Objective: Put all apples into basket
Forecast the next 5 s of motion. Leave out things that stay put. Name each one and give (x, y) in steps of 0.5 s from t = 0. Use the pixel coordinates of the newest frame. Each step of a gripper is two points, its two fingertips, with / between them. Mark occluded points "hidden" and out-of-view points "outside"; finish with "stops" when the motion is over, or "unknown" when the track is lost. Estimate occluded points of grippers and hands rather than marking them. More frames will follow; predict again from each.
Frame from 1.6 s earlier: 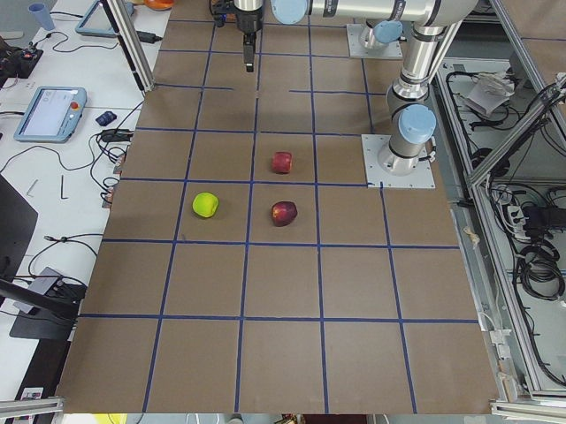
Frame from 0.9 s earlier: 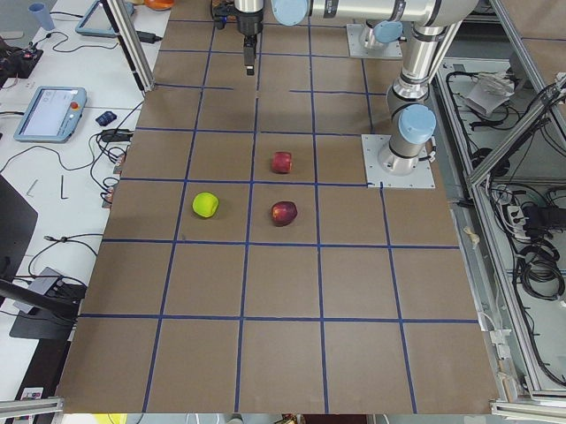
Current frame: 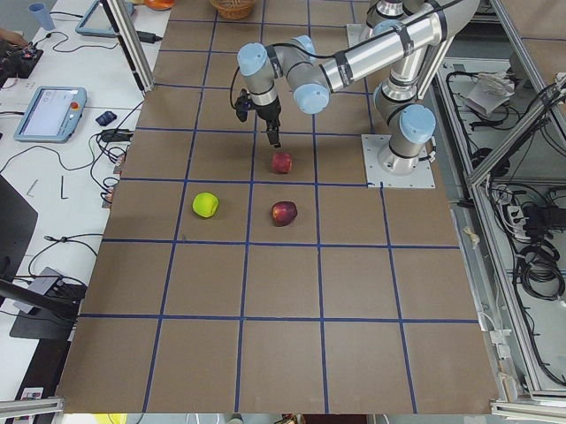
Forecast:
red apple: (282, 163) (280, 162) (277, 161) (269, 138) (267, 114) (265, 89) stops
robot's left gripper: (278, 147)/(278, 128) (284, 166)/(285, 148) (280, 168)/(281, 153) (272, 137)/(273, 122) (271, 97)/(270, 83) (270, 90)/(268, 76) (263, 81)/(259, 63) (251, 119)/(254, 103) (260, 183)/(266, 164) (270, 216)/(273, 195) (276, 224)/(277, 202)
robot's right gripper: outside outside outside outside outside outside outside (246, 32)/(245, 20) (248, 72)/(251, 59) (258, 89)/(260, 76) (264, 99)/(265, 85)

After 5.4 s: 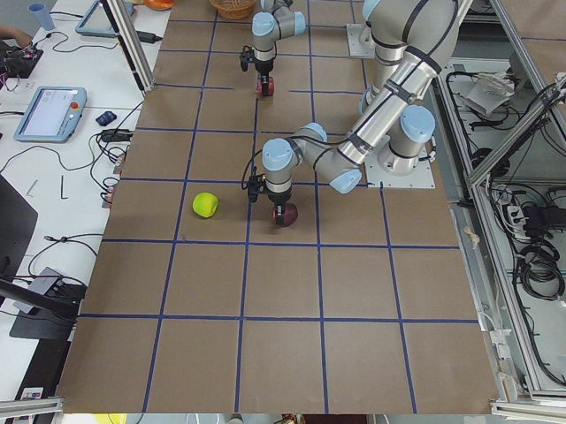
red apple: (265, 87) (250, 48) (240, 19) hidden hidden hidden hidden hidden hidden hidden hidden
dark red apple: (285, 214) (276, 195) (270, 179) (262, 118) (265, 99) (267, 81) (262, 71) (239, 82) (237, 81) (235, 81) (233, 79)
robot's left gripper: (281, 225)/(281, 204) (277, 220)/(278, 201) (259, 177)/(265, 161) (257, 116)/(261, 102) (265, 82)/(266, 67) (266, 73)/(266, 59) (263, 71)/(262, 54) (249, 83)/(251, 65) (232, 125)/(235, 106) (212, 173)/(221, 153) (204, 206)/(216, 187)
robot's right gripper: (266, 98)/(266, 86) (256, 82)/(256, 71) (236, 20)/(239, 11) outside outside outside outside outside (232, 26)/(225, 19) (237, 62)/(227, 56) (247, 82)/(235, 76)

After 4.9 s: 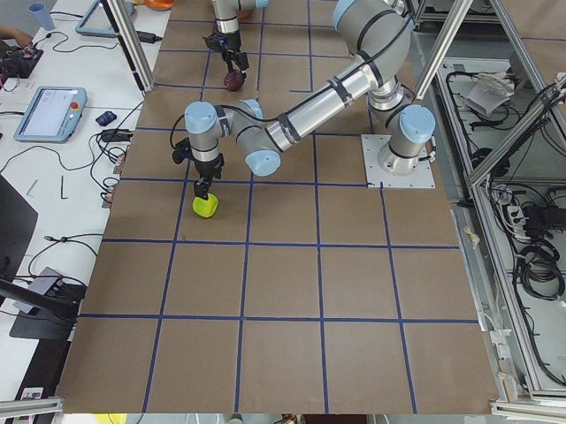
green apple: (205, 205) (205, 204) (204, 204) (222, 167) (239, 129) (249, 108) (259, 87) (267, 70) (262, 75) (255, 78) (255, 78)
robot's left gripper: (206, 200)/(217, 180) (197, 215)/(210, 196) (196, 213)/(208, 196) (214, 173)/(222, 156) (235, 141)/(239, 124) (251, 121)/(252, 105) (261, 94)/(259, 78) (266, 80)/(264, 65) (261, 85)/(260, 71) (250, 81)/(251, 64) (243, 83)/(243, 66)
robot's right gripper: (245, 80)/(233, 74) (244, 82)/(232, 73) (234, 78)/(223, 67) (230, 78)/(220, 66) (232, 80)/(222, 69) (225, 54)/(218, 44) (227, 15)/(221, 6) outside outside outside (235, 10)/(227, 1)

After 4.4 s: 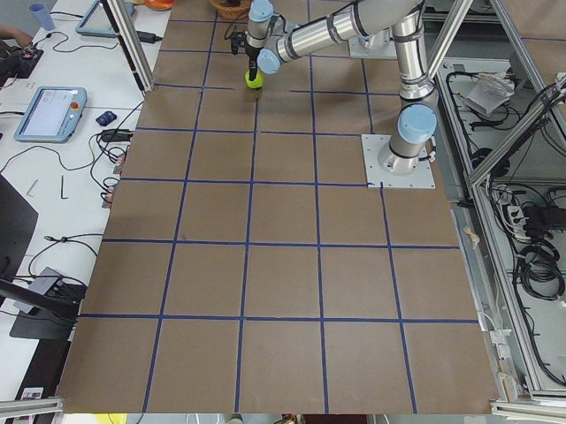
green apple: (255, 79) (255, 78) (256, 77) (256, 76) (254, 72) (251, 69) (242, 54) (220, 10) hidden hidden hidden
robot's left gripper: (252, 82)/(252, 65) (244, 80)/(245, 63) (243, 97)/(245, 79) (252, 96)/(254, 78) (254, 94)/(257, 75) (255, 90)/(258, 71) (256, 88)/(258, 70) (255, 84)/(258, 65) stops
robot's right gripper: outside (234, 5)/outside (250, 43)/(244, 33) (259, 65)/(254, 54) (260, 79)/(254, 68) (260, 86)/(254, 75) (245, 69)/(241, 58) (220, 22)/(218, 13) outside (229, 2)/outside (237, 6)/(232, 0)

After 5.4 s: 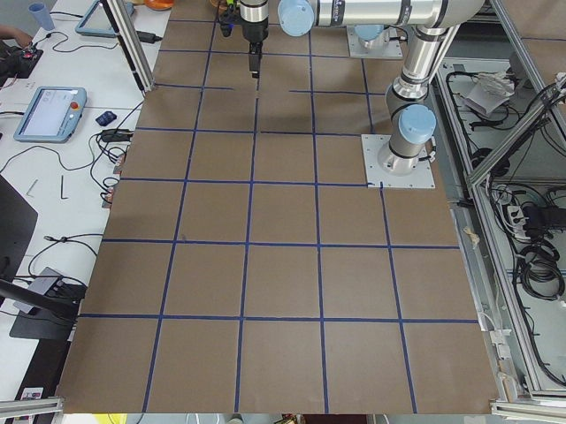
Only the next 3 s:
robot's left gripper: (256, 78)/(259, 60) (256, 78)/(259, 60) (252, 76)/(255, 57) (250, 73)/(254, 53) stops
robot's right gripper: (236, 0)/outside outside outside outside outside outside outside

